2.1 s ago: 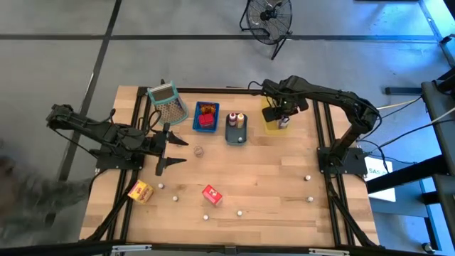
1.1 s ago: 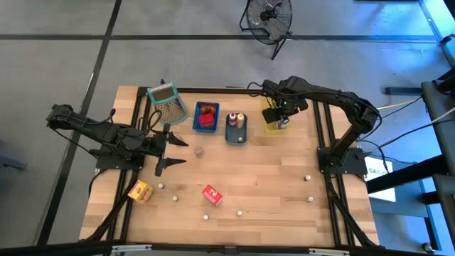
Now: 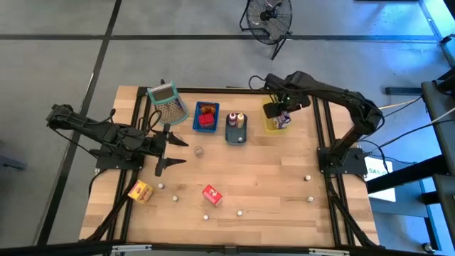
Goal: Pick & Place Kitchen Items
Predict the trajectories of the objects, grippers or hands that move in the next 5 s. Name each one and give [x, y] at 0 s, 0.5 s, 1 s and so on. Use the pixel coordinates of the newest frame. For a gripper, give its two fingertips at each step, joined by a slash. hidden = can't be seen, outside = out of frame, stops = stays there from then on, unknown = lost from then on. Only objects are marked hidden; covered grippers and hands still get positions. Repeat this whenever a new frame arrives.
robot's left gripper: [189, 146]/[187, 161] [189, 147]/[187, 161] [189, 147]/[187, 161] [195, 149]/[193, 164] [197, 148]/[195, 163] [197, 146]/[195, 162] [197, 142]/[196, 160] [198, 143]/[196, 162] [192, 133]/[192, 152] [195, 132]/[198, 149] [198, 140]/[198, 157]
robot's right gripper: [278, 115]/[288, 112] [281, 112]/[291, 109] [279, 138]/[287, 131] [287, 169]/[294, 161] [276, 167]/[282, 157] [274, 167]/[280, 158] [274, 167]/[280, 158] [273, 167]/[279, 157] [272, 164]/[278, 155] stops

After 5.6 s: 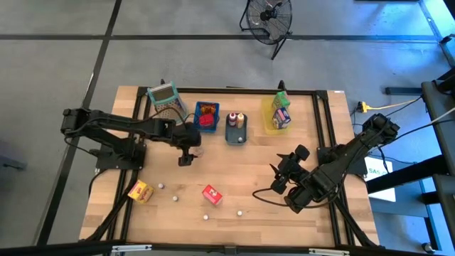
small pink can: [198, 151] [198, 151] [198, 151] [198, 151] [198, 151] [198, 151] [198, 151] [199, 150] [201, 142] [202, 132] hidden
robot's left gripper: [198, 142]/[197, 157] [199, 141]/[198, 156] [199, 142]/[198, 157] [198, 145]/[198, 160] [199, 144]/[199, 158] [199, 146]/[199, 157] [200, 149]/[200, 156] [200, 147]/[201, 155] [197, 139]/[198, 148] [198, 125]/[200, 133] [207, 124]/[208, 132]

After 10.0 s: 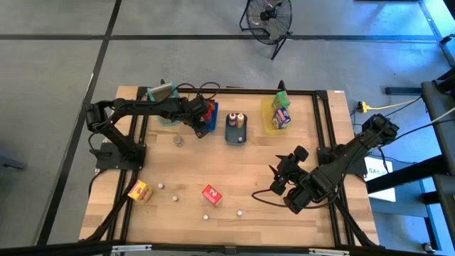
robot's left gripper: [199, 119]/[203, 126] [197, 118]/[202, 125] [201, 115]/[206, 123] [201, 112]/[206, 121] [197, 132]/[200, 141] stops
robot's right gripper: [270, 165]/[276, 156] [270, 165]/[276, 156] [270, 165]/[276, 156] [269, 167]/[276, 158] [287, 177]/[295, 170] [310, 178]/[317, 170] [318, 168]/[325, 161] [311, 172]/[319, 168] [307, 175]/[316, 171] [297, 177]/[306, 174] [292, 184]/[301, 181]

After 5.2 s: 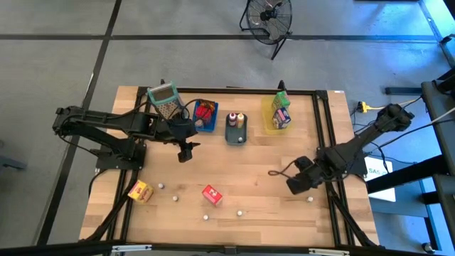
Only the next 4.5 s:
robot's right gripper: [296, 190]/[304, 187] [305, 200]/[314, 197] [309, 201]/[319, 199] [307, 200]/[317, 198] [306, 199]/[316, 197] [307, 200]/[314, 198] [308, 200]/[313, 199] [309, 200]/[312, 199] [298, 199]/[300, 198] [271, 171]/[272, 168]

